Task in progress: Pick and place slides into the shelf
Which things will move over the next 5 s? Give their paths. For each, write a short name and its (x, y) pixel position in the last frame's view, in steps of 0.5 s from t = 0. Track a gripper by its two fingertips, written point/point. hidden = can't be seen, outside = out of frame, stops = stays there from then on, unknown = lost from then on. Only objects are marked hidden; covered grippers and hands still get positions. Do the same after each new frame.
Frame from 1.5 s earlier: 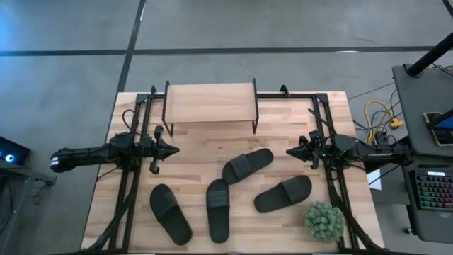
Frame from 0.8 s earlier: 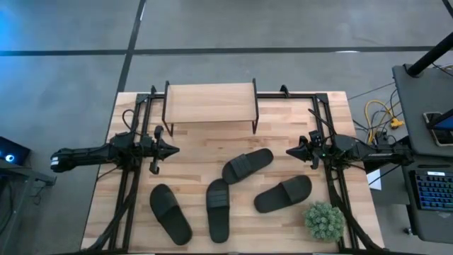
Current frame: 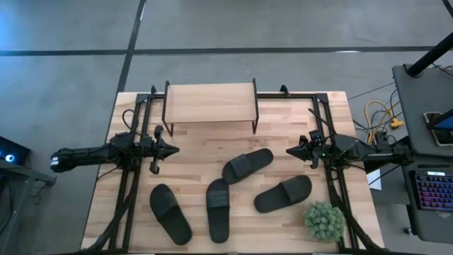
robot's left gripper: (180, 150)/(180, 150) (180, 151)/(180, 151) (180, 150)/(180, 151) (180, 150)/(180, 150) (180, 150)/(180, 150) (180, 151)/(180, 151) (176, 146)/(176, 146) (153, 131)/(153, 131) (143, 116)/(143, 116) (173, 129)/(173, 129) (182, 151)/(182, 151)
robot's right gripper: (286, 151)/(286, 151) (286, 151)/(286, 151) (286, 151)/(286, 151) (286, 151)/(286, 151) (286, 151)/(286, 151) (286, 151)/(286, 151) (288, 149)/(288, 149) (300, 142)/(300, 142) (305, 148)/(305, 148) (273, 145)/(273, 145) (266, 149)/(266, 149)

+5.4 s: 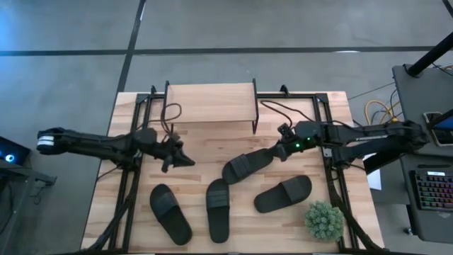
black slide with striped strap: (248, 166) (248, 166) (248, 166) (248, 166) (248, 166) (248, 166) (248, 166) (248, 166) (252, 167) (246, 158) (239, 126)
robot's left gripper: (194, 163)/(194, 163) (192, 158)/(192, 158) (200, 152)/(200, 152) (212, 158)/(212, 158) (211, 160)/(211, 160) (211, 157)/(209, 160) (198, 153)/(197, 156) (195, 151)/(194, 155) (195, 152)/(194, 156) (194, 152)/(193, 156) (190, 149)/(189, 152)
robot's right gripper: (262, 154)/(262, 154) (259, 156)/(259, 156) (255, 161)/(255, 161) (253, 166)/(254, 166) (251, 165)/(253, 164) (249, 165)/(254, 163) (248, 167)/(254, 165) (237, 168)/(242, 165) (242, 168)/(244, 167) (235, 161)/(236, 161) (231, 120)/(232, 120)

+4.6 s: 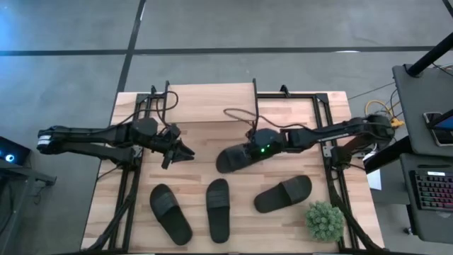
black slide with striped strap: (244, 156) (237, 119) (222, 100) (215, 97) (220, 98) (226, 99) (226, 98) (226, 98) (226, 97) (222, 101) (219, 106)
robot's left gripper: (193, 152)/(192, 156) (188, 149)/(187, 153) (178, 142)/(178, 145) (172, 138)/(173, 142) (172, 138)/(173, 142) (173, 138)/(174, 142) (173, 138)/(174, 142) (174, 136)/(175, 140) (175, 134)/(177, 138) stops
robot's right gripper: (234, 156)/(234, 155) (230, 112)/(231, 112) (217, 89)/(217, 91) (209, 87)/(210, 88) (210, 86)/(215, 90) (214, 89)/(222, 91) (234, 102)/(243, 98) (244, 93)/(247, 92) (246, 95)/(247, 95) (239, 109)/(239, 109) (241, 103)/(241, 103)

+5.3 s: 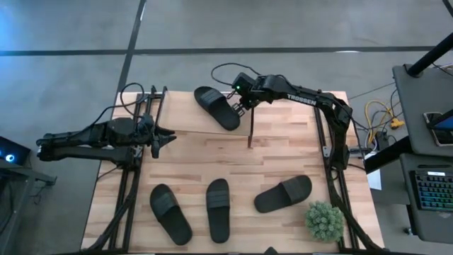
robot's left gripper: (176, 133)/(177, 137) (176, 133)/(177, 137) (176, 133)/(178, 137) (177, 134)/(179, 138) (177, 134)/(179, 138) (178, 134)/(179, 138) (182, 135)/(183, 138) stops
robot's right gripper: (243, 105)/(243, 105) (244, 125)/(244, 125) (241, 143)/(241, 143) (245, 126)/(246, 126) (226, 116)/(226, 116) (224, 103)/(226, 98) (220, 98)/(220, 88) (219, 94)/(219, 87) (222, 85)/(222, 84) (232, 87)/(232, 87) (233, 92)/(234, 91)

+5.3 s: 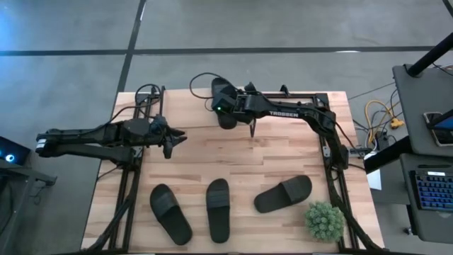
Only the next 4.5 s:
robot's left gripper: (183, 132)/(185, 135) (182, 132)/(184, 136) (182, 132)/(184, 136) (182, 132)/(184, 136) (184, 133)/(185, 137) (184, 133)/(185, 137) (184, 133)/(185, 137) (184, 135)/(186, 139) (188, 152)/(188, 156) (181, 159)/(181, 163)
robot's right gripper: (229, 96)/(233, 94) (229, 100)/(236, 96) (241, 108)/(243, 106) (243, 103)/(243, 103) (238, 109)/(238, 108) (234, 111)/(234, 111) (254, 106)/(254, 106) (264, 136)/(269, 133) (259, 159)/(266, 155) (262, 184)/(269, 180)

